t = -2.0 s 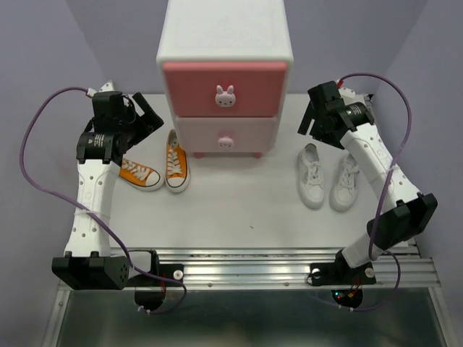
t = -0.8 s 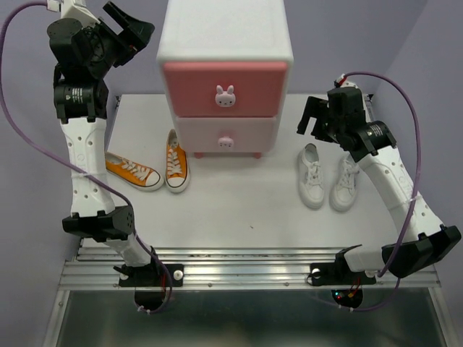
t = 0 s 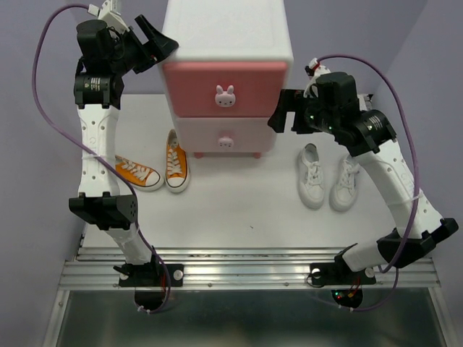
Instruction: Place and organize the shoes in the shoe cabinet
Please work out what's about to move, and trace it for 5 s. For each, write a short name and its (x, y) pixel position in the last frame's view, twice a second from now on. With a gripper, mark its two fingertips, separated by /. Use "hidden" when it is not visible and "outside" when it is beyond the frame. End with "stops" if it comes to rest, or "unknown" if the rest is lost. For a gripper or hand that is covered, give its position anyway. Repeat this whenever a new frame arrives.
pink upper drawer with bunny knob: (225, 89) (225, 89) (225, 89) (225, 89) (225, 89) (225, 89) (227, 93) (228, 105) (229, 116) (231, 127) (231, 128)
robot's right gripper: (267, 122)/(293, 122) (224, 119)/(254, 115) (209, 100)/(241, 98) (208, 98)/(241, 97) (207, 98)/(236, 97) (215, 95)/(234, 95) (218, 103)/(237, 102) (216, 127)/(236, 124) (216, 159)/(237, 156) (218, 182)/(240, 179) (219, 184)/(240, 180)

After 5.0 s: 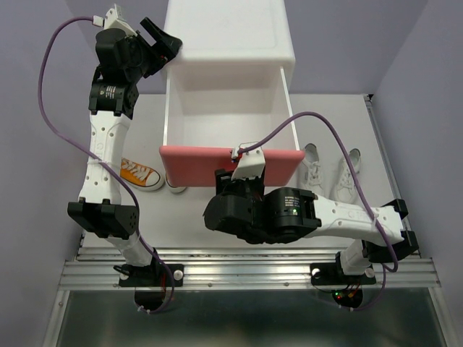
robot's right gripper: (218, 184)/(240, 180) (218, 184)/(239, 179) (212, 196)/(244, 184) (210, 204)/(240, 182) (203, 114)/(239, 101) (288, 26)/(320, 38) (326, 84)/(351, 97) (311, 142)/(336, 148) (303, 163)/(326, 166) (304, 164)/(323, 167) (311, 167)/(314, 168)

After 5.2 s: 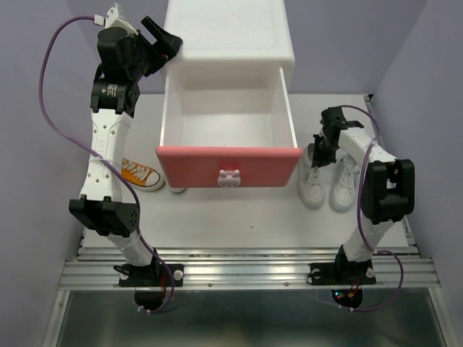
white sneaker: (311, 177) (332, 102) (353, 26) (322, 4) (262, 28) (211, 62) (194, 97) (195, 110) (200, 112) stops
robot's right gripper: (313, 167)/(313, 167) (330, 122)/(331, 122) (368, 21)/(369, 22) outside (274, 4)/(274, 4) (221, 62)/(221, 62) (200, 99)/(200, 98) (202, 110)/(203, 110) (208, 112)/(209, 112) (205, 109)/(205, 109) (203, 108)/(204, 108)

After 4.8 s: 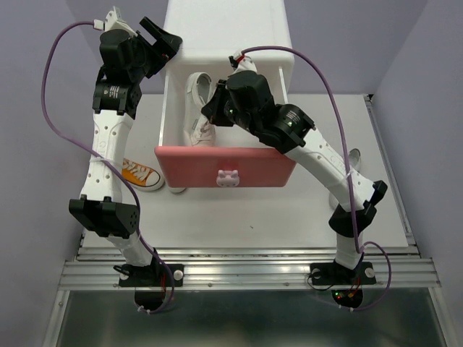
robot's right gripper: (203, 108)/(204, 109) (201, 107)/(202, 107) (199, 107)/(200, 107) (198, 107)/(200, 107) (195, 105)/(205, 105) (184, 93)/(211, 93) (213, 53)/(245, 52) (365, 54)/(389, 73) (354, 144)/(377, 159) (342, 162)/(364, 174) (342, 171)/(357, 178)

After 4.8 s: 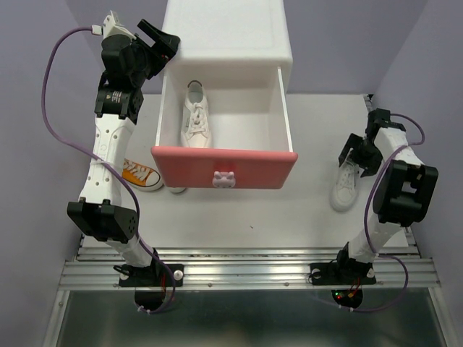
white sneaker: (346, 181) (345, 177) (365, 92) (292, 26) (213, 52) (213, 93) (228, 107) (234, 108) (234, 110) stops
robot's right gripper: (341, 167)/(360, 176) (348, 175)/(349, 176) (367, 97)/(369, 99) outside (215, 39)/(216, 39) (219, 95)/(221, 96) (231, 107)/(233, 108) (236, 108)/(239, 108) stops

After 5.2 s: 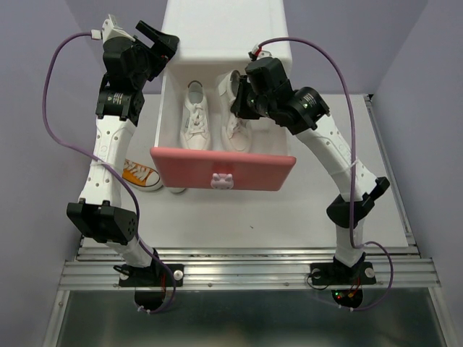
robot's right gripper: (232, 108)/(235, 108) (229, 108)/(232, 108) (228, 108)/(231, 108) (223, 104)/(231, 104) (217, 101)/(232, 101) (215, 95)/(234, 94) (219, 94)/(225, 93) (225, 95)/(227, 95) (226, 99)/(229, 99) (219, 100)/(231, 99) (205, 91)/(235, 89)

